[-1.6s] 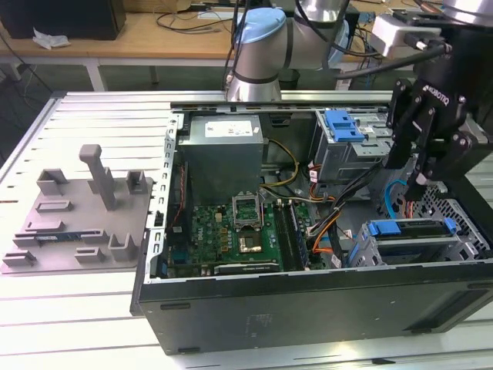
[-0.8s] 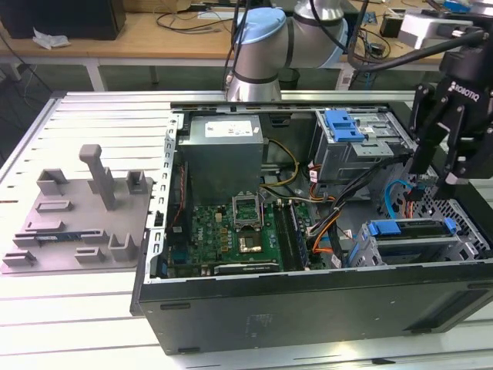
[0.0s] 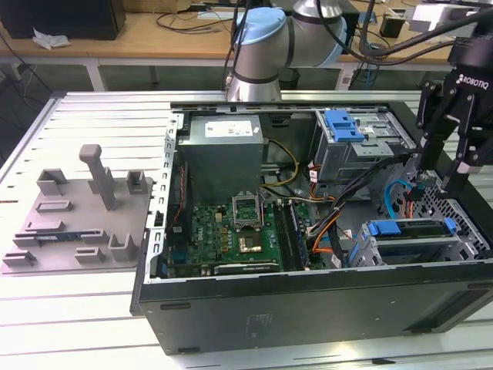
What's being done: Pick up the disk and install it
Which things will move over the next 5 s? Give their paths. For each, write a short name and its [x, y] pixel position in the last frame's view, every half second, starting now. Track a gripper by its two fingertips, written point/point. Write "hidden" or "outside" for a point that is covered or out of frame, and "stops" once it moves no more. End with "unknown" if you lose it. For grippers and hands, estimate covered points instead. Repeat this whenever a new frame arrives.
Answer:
gripper: [425, 167]/[450, 186] [427, 164]/[452, 180] [436, 163]/[462, 178] [436, 164]/[461, 178] [432, 164]/[454, 178] [429, 157]/[448, 168] [429, 156]/[447, 166] [427, 158]/[442, 166] [433, 159]/[451, 164] [433, 164]/[445, 167] [427, 160]/[436, 162]

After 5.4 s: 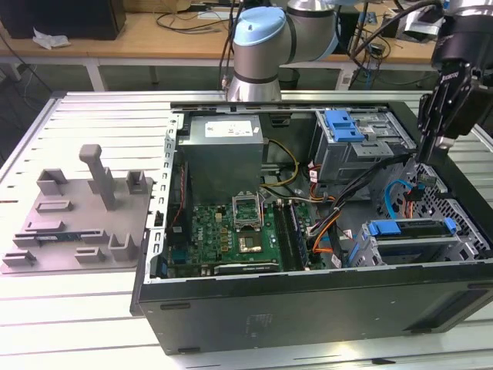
gripper: [425, 162]/[433, 164] [424, 167]/[433, 169] [424, 170]/[432, 172] [424, 171]/[432, 173] stops

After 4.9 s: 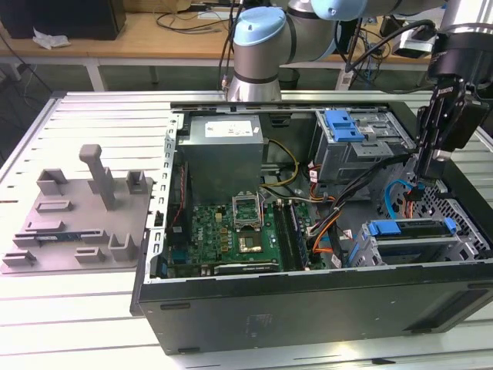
small disk module: [427, 180] [427, 180] [426, 180] [426, 180] [426, 179] [426, 178] [426, 178] [427, 182] [428, 185] [430, 188] [431, 191]
gripper: [423, 174]/[431, 177] [423, 174]/[431, 177] [423, 174]/[431, 177] [426, 175]/[428, 176] [426, 175]/[428, 176] [427, 173]/[429, 174] [425, 173]/[427, 174] [428, 178]/[429, 178] [428, 180]/[430, 181] [430, 183]/[432, 184] [431, 184]/[433, 185]

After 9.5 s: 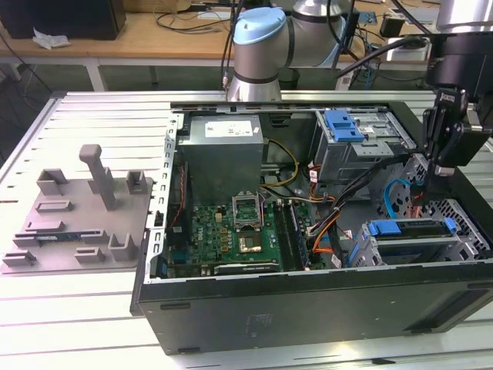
small disk module: [434, 197] [432, 201] [430, 204] [427, 207] stops
gripper: [432, 189]/[433, 191] [431, 191]/[432, 193] [429, 193]/[431, 195] [427, 196]/[429, 199] [427, 198]/[428, 201] [427, 199]/[429, 201] [427, 199]/[428, 201] [427, 199]/[428, 201] [428, 198]/[430, 201] stops

